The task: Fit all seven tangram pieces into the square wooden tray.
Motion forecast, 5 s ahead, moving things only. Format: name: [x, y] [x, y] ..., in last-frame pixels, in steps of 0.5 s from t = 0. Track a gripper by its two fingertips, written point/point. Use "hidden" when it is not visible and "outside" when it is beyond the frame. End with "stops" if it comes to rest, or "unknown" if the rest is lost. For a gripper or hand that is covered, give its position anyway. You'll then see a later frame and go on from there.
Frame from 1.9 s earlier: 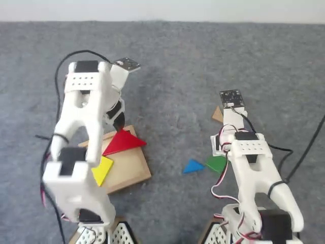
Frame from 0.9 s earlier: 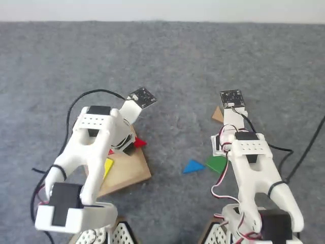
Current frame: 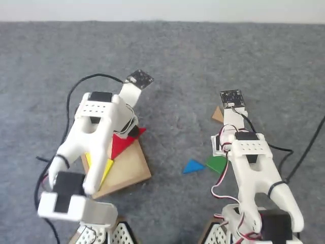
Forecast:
square wooden tray: [115, 161] [115, 161] [115, 161] [113, 162] [112, 163] [112, 164] [118, 164] [123, 164] [125, 164] [127, 160] [130, 151]
large red triangle: [123, 139] [124, 141] [123, 143] [117, 148] [111, 153] [110, 154] [124, 153] [134, 153] [136, 153] [138, 150] [141, 144]
large yellow triangle: [99, 167] [98, 168] [98, 168] [97, 170] [97, 171] [96, 171] [107, 170] [114, 168] [118, 168] [121, 164] [122, 153]
left gripper: [132, 136]/[136, 135] [127, 132]/[131, 130] [118, 130]/[122, 128] [93, 137]/[97, 134] [69, 144]/[72, 141] [77, 163]/[80, 161] [83, 153]/[86, 150] [87, 161]/[91, 158] [100, 167]/[104, 164] [110, 155]/[114, 154] [114, 133]/[117, 132]
right gripper: [227, 154]/[232, 154] [227, 154]/[232, 154] [226, 154]/[231, 154] [223, 157]/[228, 156] [220, 159]/[225, 158] stops

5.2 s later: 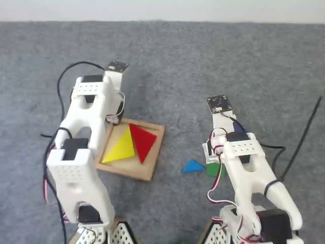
square wooden tray: [131, 147] [133, 140] [136, 132] [135, 131] stops
large red triangle: [143, 141] [145, 132] [147, 123] [146, 123] [146, 122] stops
large yellow triangle: [122, 148] [125, 141] [128, 134] [126, 132] [124, 130] [122, 128] stops
left gripper: [115, 125]/[118, 124] [119, 119]/[122, 117] [123, 113]/[126, 111] [124, 118]/[127, 116] [124, 124]/[128, 121] [125, 129]/[128, 127] [87, 134]/[91, 132] [54, 138]/[58, 135] [39, 136]/[42, 133] stops
right gripper: [219, 159]/[224, 158] [219, 159]/[224, 158] [219, 159]/[224, 158] [219, 159]/[224, 158] [219, 159]/[224, 158] [219, 159]/[224, 158] [188, 146]/[193, 145] [160, 136]/[165, 133] [144, 134]/[148, 131] [144, 136]/[148, 133] [144, 138]/[148, 136]

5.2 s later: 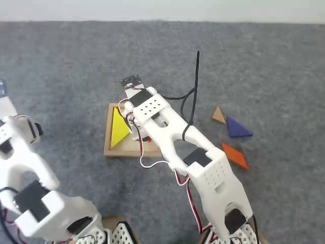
square wooden tray: [134, 130] [134, 129] [135, 128] [136, 127] [136, 127] [136, 127] [136, 127] [136, 127] [142, 127] [144, 127] [144, 127]
large red triangle: [144, 120] [142, 116] [139, 112] [144, 113] [144, 115] [143, 116] [142, 116] [141, 116] [149, 117] [154, 117] [154, 116]
large yellow triangle: [120, 127] [120, 127] [120, 128] [120, 128] [120, 128] [120, 128] [121, 128] [121, 128] [126, 126] [129, 125] [129, 125]
right gripper: [144, 139]/[148, 137] [144, 130]/[148, 128] [143, 122]/[147, 120] [153, 125]/[156, 121] [161, 122]/[164, 119] [161, 120]/[165, 117] [151, 121]/[155, 118] [141, 121]/[145, 119] stops

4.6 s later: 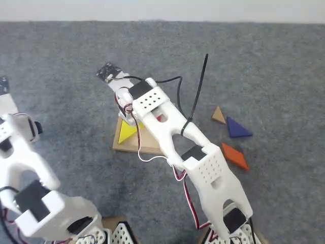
square wooden tray: [144, 127] [144, 127] [144, 127] [144, 127] [144, 127] [144, 127] [144, 128] [142, 132] [137, 143] stops
large red triangle: [154, 116] [154, 116] [154, 118] [153, 119] [155, 118] [158, 115] [159, 114] [158, 123] [153, 133] [152, 136] [151, 136]
large yellow triangle: [129, 125] [129, 125] [129, 125] [129, 125] [131, 125] [135, 124] [136, 124] [134, 129] [129, 138] stops
right gripper: [139, 122]/[143, 118] [140, 124]/[143, 119] [140, 123]/[143, 119] [139, 122]/[142, 118] [141, 120]/[144, 116] [144, 117]/[148, 114] [146, 117]/[150, 113] [144, 119]/[148, 116] [135, 125]/[138, 122] [133, 122]/[136, 119] [133, 117]/[137, 113]

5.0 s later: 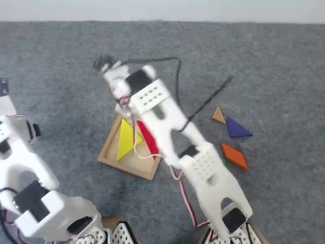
square wooden tray: [136, 145] [136, 145] [136, 145] [136, 145] [136, 145] [135, 146] [133, 148] [128, 152] stops
large red triangle: [151, 136] [151, 136] [153, 137] [153, 138] [154, 138] [153, 139] [151, 140] [146, 145] stops
large yellow triangle: [128, 140] [128, 140] [127, 140] [123, 141] [120, 143] [119, 143] [117, 146] [113, 151] stops
right gripper: [133, 117]/[137, 113] [160, 145]/[164, 141] [139, 139]/[142, 136] [131, 145]/[135, 141] [127, 147]/[131, 144] [131, 144]/[135, 141] [130, 147]/[133, 144] [124, 155]/[127, 151] [124, 152]/[127, 148] [123, 150]/[127, 146] [125, 148]/[128, 144]

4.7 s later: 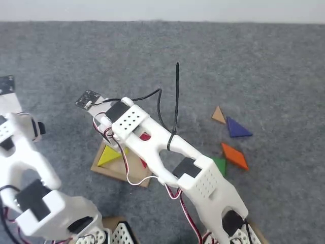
large red triangle: [145, 145] [145, 147] [145, 148] [145, 150] [145, 151] [144, 152] [144, 153] [144, 153] [144, 149] [145, 143] [146, 139]
large yellow triangle: [113, 151] [115, 151] [118, 150] [119, 150] [117, 151] [115, 152] [114, 152] [115, 150] [117, 147] stops
left gripper: [42, 134]/[45, 131] [42, 135]/[45, 132] [42, 135]/[46, 132] [42, 135]/[46, 132] [42, 135]/[46, 132] [42, 135]/[46, 132] [43, 136]/[46, 133] [43, 137]/[47, 134] [43, 136]/[47, 133] [42, 136]/[46, 133] [49, 135]/[53, 132]
right gripper: [123, 149]/[126, 145] [125, 148]/[128, 144] [127, 147]/[130, 143] [129, 146]/[132, 142] [130, 149]/[133, 145] [131, 152]/[134, 148] [131, 152]/[134, 148] [130, 144]/[134, 140] [141, 127]/[145, 124] [163, 102]/[168, 100] [180, 108]/[184, 106]

